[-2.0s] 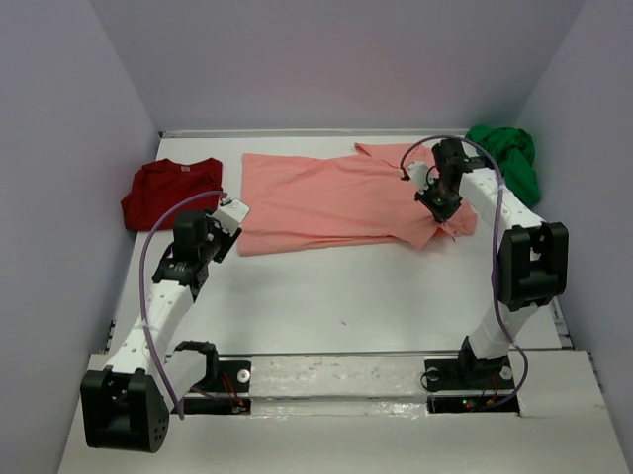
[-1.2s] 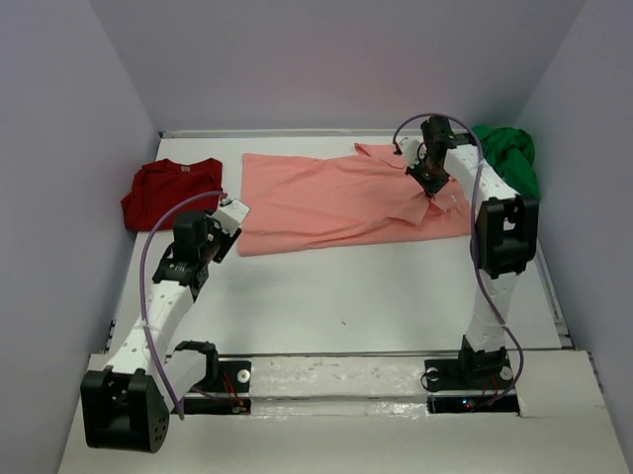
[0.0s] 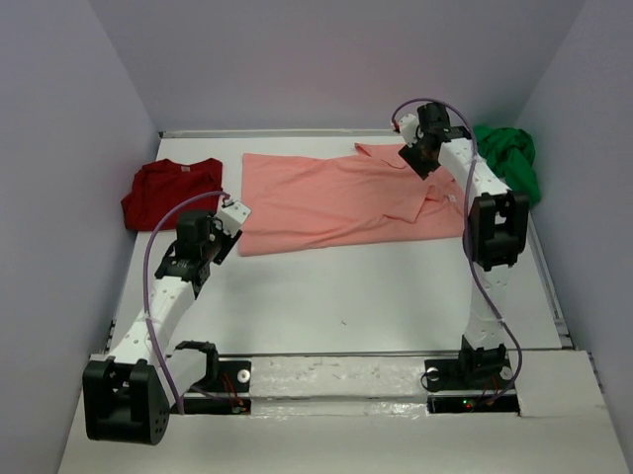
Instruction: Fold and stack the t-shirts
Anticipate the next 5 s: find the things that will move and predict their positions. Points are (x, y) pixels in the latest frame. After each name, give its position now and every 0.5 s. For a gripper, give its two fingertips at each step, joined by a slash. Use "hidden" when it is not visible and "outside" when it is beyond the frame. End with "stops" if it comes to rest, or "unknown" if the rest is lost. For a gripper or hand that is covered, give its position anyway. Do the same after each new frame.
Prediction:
right gripper: (421, 179)/(428, 177) (435, 202)/(441, 201) (422, 209)/(428, 208) (418, 199)/(424, 199) (422, 205)/(427, 204) (425, 207)/(430, 207) (424, 212)/(428, 212) (419, 213)/(423, 213) (411, 204)/(415, 204) (398, 189)/(402, 189) (387, 179)/(392, 179)

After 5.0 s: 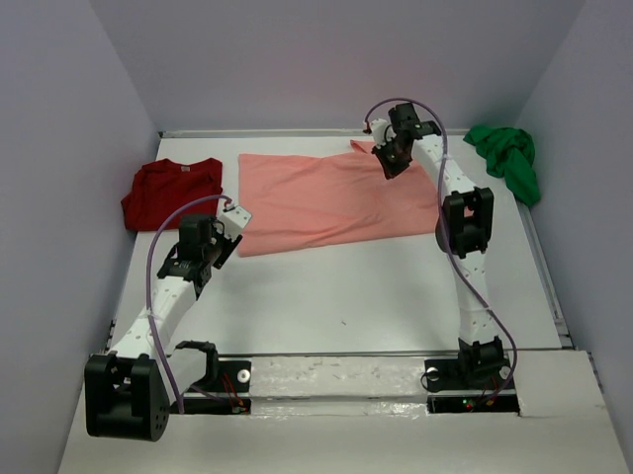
pink t-shirt: (349, 196) (349, 196) (349, 196) (350, 196) (350, 196) (350, 196) (350, 196) (351, 196) (353, 196) (355, 196) (364, 202)
left gripper: (216, 267)/(220, 269) (217, 268)/(221, 270) (220, 267)/(224, 270) (222, 266)/(226, 269) (223, 264)/(228, 267) (228, 259)/(233, 261) (233, 253)/(238, 255) (236, 261)/(240, 262) (236, 256)/(240, 256) (234, 255)/(238, 256) (225, 266)/(229, 268)
right gripper: (386, 179)/(391, 179) (409, 177)/(415, 176) (440, 200)/(446, 199) (443, 212)/(449, 212) (446, 225)/(451, 225) (447, 228)/(452, 228) (447, 228)/(452, 228) (447, 228)/(452, 228) (449, 228)/(454, 228) (452, 231)/(457, 231) (460, 242)/(465, 242)

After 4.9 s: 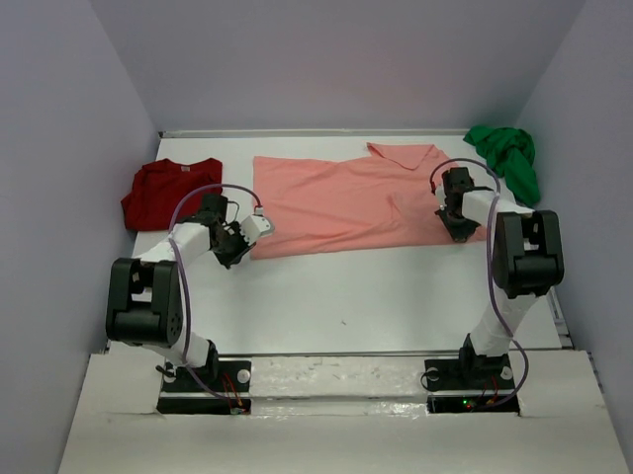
pink t-shirt: (364, 201) (366, 204) (366, 204) (366, 204) (366, 204) (366, 204) (366, 204) (366, 204) (366, 204) (365, 210) (364, 220)
left gripper: (226, 267)/(229, 269) (222, 262)/(226, 263) (229, 240)/(233, 240) (241, 207)/(245, 208) (246, 201)/(250, 201) (259, 203)/(263, 203) (270, 208)/(274, 208) (271, 214)/(275, 214) (271, 214)/(275, 214) (268, 224)/(272, 225) (260, 243)/(264, 244)
right gripper: (460, 242)/(465, 242) (457, 245)/(465, 243) (453, 204)/(461, 202) (443, 181)/(452, 179) (434, 167)/(442, 165) (437, 183)/(445, 182) (445, 191)/(452, 189) (446, 210)/(453, 209) (446, 225)/(451, 224) (448, 233)/(453, 233) (449, 247)/(454, 247)

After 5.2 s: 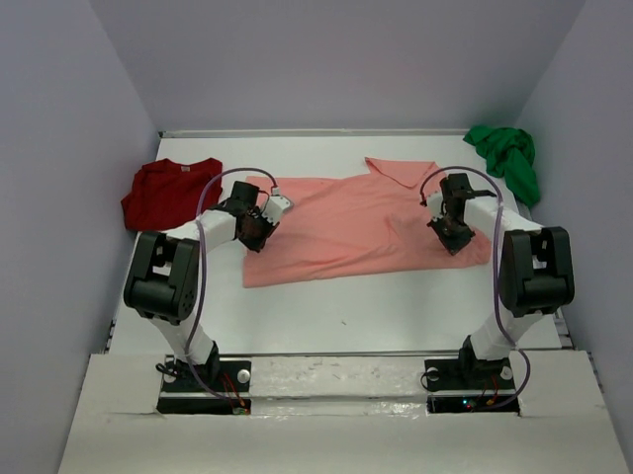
pink t-shirt: (364, 224) (364, 224) (364, 224) (368, 227) (374, 233) stops
left gripper: (256, 251)/(260, 252) (253, 246)/(257, 247) (251, 242)/(255, 243) (250, 242)/(254, 243) (250, 237)/(254, 238) (249, 218)/(253, 219) (250, 198)/(254, 198) stops
right gripper: (450, 254)/(455, 254) (447, 252)/(452, 252) (445, 250)/(450, 250) (446, 259)/(451, 259) (449, 255)/(456, 253) (441, 209)/(455, 203) (434, 194)/(446, 190) (433, 195)/(447, 190) (428, 200)/(444, 193) (419, 205)/(433, 197) (421, 206)/(431, 201)

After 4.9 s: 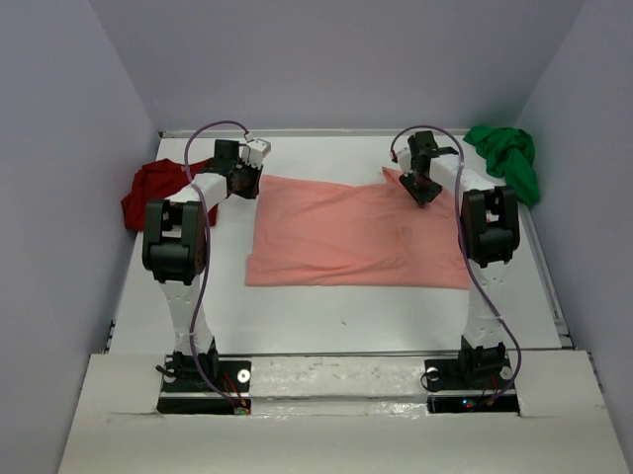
left gripper: (252, 199)/(256, 199) (252, 200)/(256, 200) (252, 201)/(256, 201) (250, 203)/(255, 203) (249, 205)/(254, 205) (250, 200)/(257, 198) (258, 187)/(269, 181) (255, 183)/(263, 179) (258, 177)/(266, 174) (260, 175)/(268, 172) (264, 177)/(272, 174)
right gripper: (420, 206)/(431, 200) (424, 203)/(429, 202) (423, 198)/(428, 198) (415, 182)/(420, 182) (409, 168)/(415, 169) (419, 165)/(428, 168) (448, 176)/(458, 176) (446, 184)/(456, 181) stops

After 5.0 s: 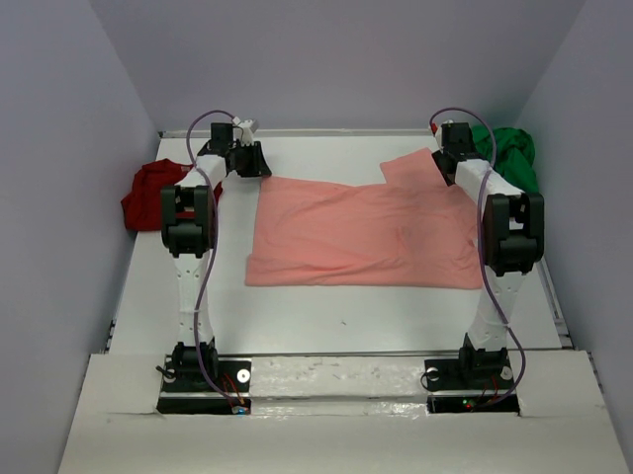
right gripper: (447, 186)/(456, 182) (448, 186)/(456, 182) (449, 187)/(457, 182) (449, 188)/(457, 183) (464, 186)/(477, 184) (465, 181)/(479, 182) (450, 176)/(462, 179) (449, 177)/(460, 181) (448, 178)/(457, 182) (447, 179)/(453, 181) (445, 180)/(449, 181)

